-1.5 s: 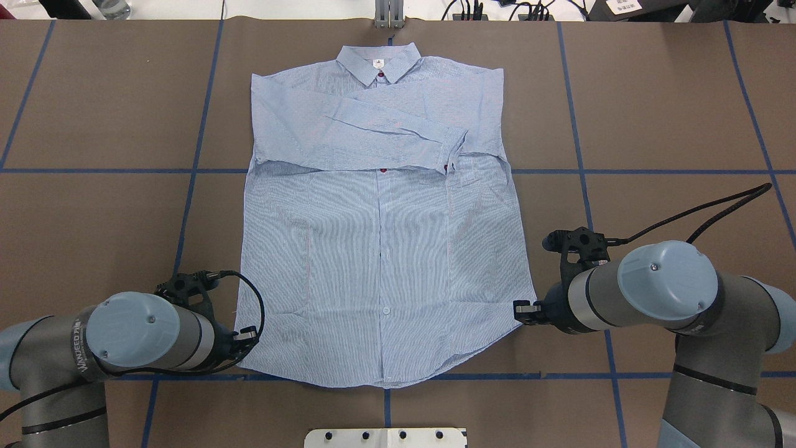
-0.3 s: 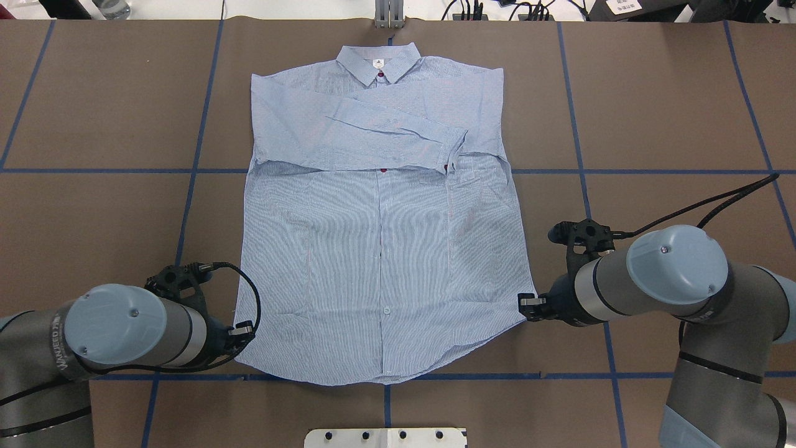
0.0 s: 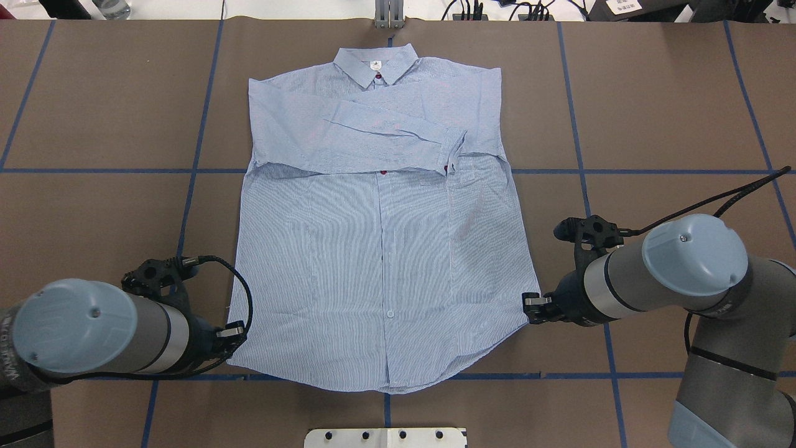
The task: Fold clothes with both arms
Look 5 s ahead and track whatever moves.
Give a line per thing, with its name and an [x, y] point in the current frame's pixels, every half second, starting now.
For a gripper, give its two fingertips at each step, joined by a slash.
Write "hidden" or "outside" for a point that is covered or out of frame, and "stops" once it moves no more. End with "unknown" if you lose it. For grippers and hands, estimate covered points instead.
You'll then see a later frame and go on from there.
light blue striped shirt: [382, 224] [383, 250] [385, 275] [382, 277] [377, 236] [374, 203] [365, 174] stops
robot's left gripper: [227, 350]/[228, 349] [212, 376]/[214, 375] [206, 438]/[207, 437] [228, 372]/[229, 371] [217, 238]/[218, 238] [228, 152]/[229, 152] [212, 98]/[213, 98] [209, 96]/[210, 96] [217, 99]/[218, 99] [217, 100]/[226, 99] [194, 98]/[237, 93]
robot's right gripper: [532, 318]/[533, 318] [557, 358]/[559, 358] [574, 404]/[576, 404] [547, 337]/[548, 337] [518, 237]/[520, 237] [491, 151]/[492, 151] [486, 101]/[487, 102] [484, 95]/[485, 95] [486, 99]/[487, 99] [487, 104]/[496, 108] [496, 113]/[531, 126]

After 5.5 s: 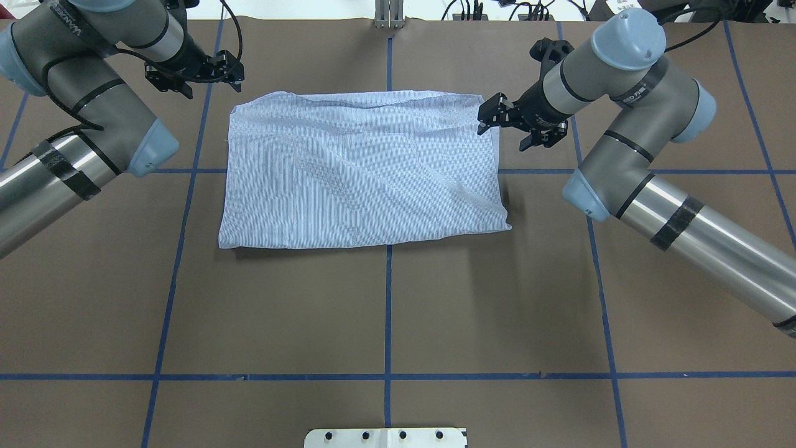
light blue striped shirt: [362, 169] [362, 169] [362, 169] [362, 169] [363, 171] [378, 189] [394, 208] [432, 264] [470, 320] [475, 327] [475, 327]
robot's left gripper: [194, 94]/[238, 88] [195, 90]/[240, 84] [196, 87]/[241, 81] [194, 87]/[239, 81] [193, 88]/[238, 82] [192, 88]/[237, 82] [191, 88]/[236, 82] [190, 88]/[235, 82] [190, 87]/[235, 81] [193, 106]/[238, 99] [260, 211]/[305, 196]
robot's right gripper: [477, 140]/[516, 155] [474, 187]/[513, 201] [473, 199]/[504, 210] [477, 201]/[494, 206] [483, 204]/[483, 204] [482, 217]/[483, 217] [522, 270]/[522, 270] [554, 370]/[555, 370] outside [556, 426]/[586, 426] [523, 280]/[565, 288]

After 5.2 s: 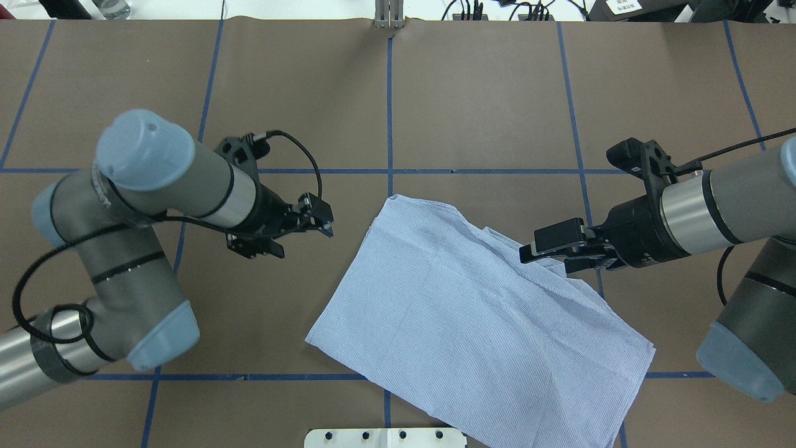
light blue striped shirt: [475, 327] [475, 327] [475, 327] [475, 327] [476, 327] [472, 320] [453, 290] [429, 255] [416, 229] stops
robot's left gripper: [283, 249]/[328, 231] [315, 330]/[356, 309] [305, 346]/[341, 326] [302, 345]/[330, 330] [318, 339]/[319, 339] [319, 313]/[319, 313] [316, 205]/[316, 205] [323, 137]/[324, 137] [336, 94]/[337, 94] [335, 84]/[337, 83] [313, 80]/[345, 66]
robot's right gripper: [521, 259]/[563, 269] [518, 246]/[560, 257] [518, 246]/[560, 256] [517, 245]/[559, 255] [519, 244]/[560, 255] [520, 244]/[562, 255] [522, 240]/[563, 251] [525, 230]/[566, 242] [526, 225]/[568, 237] [525, 220]/[567, 232] [504, 203]/[545, 216]

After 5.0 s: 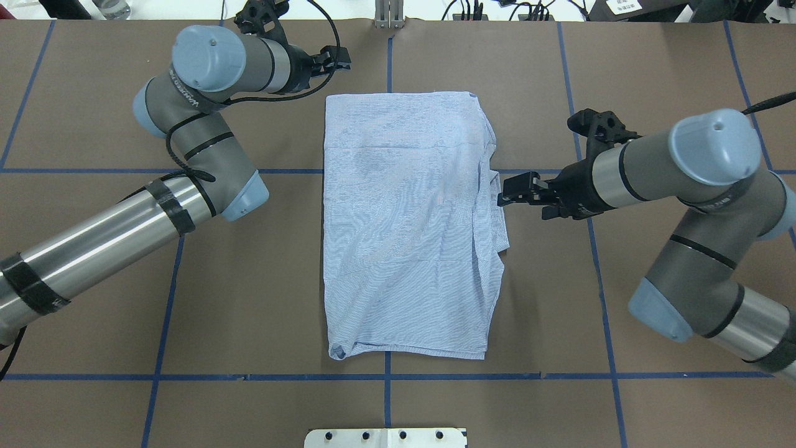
robot's left gripper: [311, 82]/[345, 67] [305, 87]/[343, 71] [305, 88]/[343, 71] [306, 88]/[343, 71] [306, 87]/[343, 70] [305, 88]/[343, 70] [302, 102]/[339, 84] [301, 190]/[338, 165] [336, 303]/[376, 275] [330, 340]/[370, 314] [315, 345]/[353, 320]
robot's right gripper: [501, 202]/[542, 214] [467, 205]/[510, 213] [457, 242]/[502, 240] [472, 256]/[517, 249] [492, 254]/[538, 246] [513, 253]/[560, 244] [505, 249]/[553, 241] [492, 254]/[543, 246] [489, 256]/[542, 248] stops

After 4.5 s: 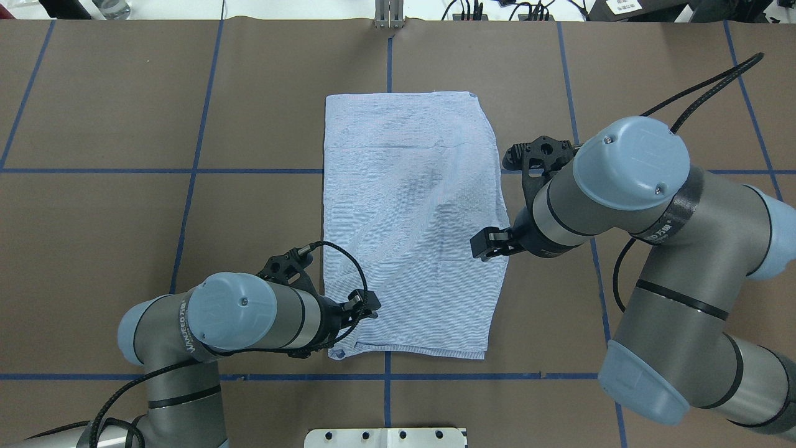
robot's left gripper: [331, 340]/[371, 313] [314, 345]/[353, 320] [321, 353]/[357, 331] [330, 356]/[357, 340] [347, 347]/[348, 346] stops
robot's right gripper: [485, 255]/[538, 249] [484, 255]/[538, 249] [486, 256]/[540, 250] [488, 256]/[541, 250] [488, 256]/[541, 250] [472, 263]/[526, 268] [451, 295]/[501, 311] [449, 317]/[496, 338] [452, 325]/[497, 346] [452, 334]/[497, 354] [453, 336]/[498, 355]

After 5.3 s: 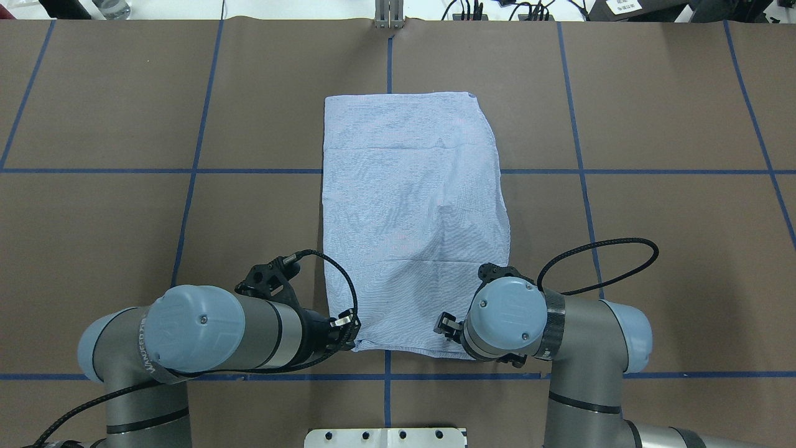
light blue striped shirt: [412, 225] [414, 227] [417, 228] [417, 228] [423, 245] [426, 278] [429, 253] [432, 229] [431, 216] [429, 206] [430, 203]
robot's left gripper: [350, 341]/[350, 340] [350, 340]/[350, 339] [348, 336]/[349, 336] [351, 339]/[351, 339] [352, 350]/[353, 350] [362, 390]/[363, 390] [352, 342]/[353, 341] [365, 237]/[366, 236] [353, 176]/[354, 176] [361, 160]/[362, 159] [358, 150]/[359, 150]
robot's right gripper: [454, 337]/[495, 354] [462, 340]/[484, 350] [471, 343]/[473, 343] [465, 335]/[467, 336] [475, 354]/[476, 355] [472, 390]/[474, 391] [486, 328]/[488, 329] [485, 242]/[487, 243] [467, 173]/[469, 174] [461, 147]/[462, 148] [471, 144]/[472, 145]

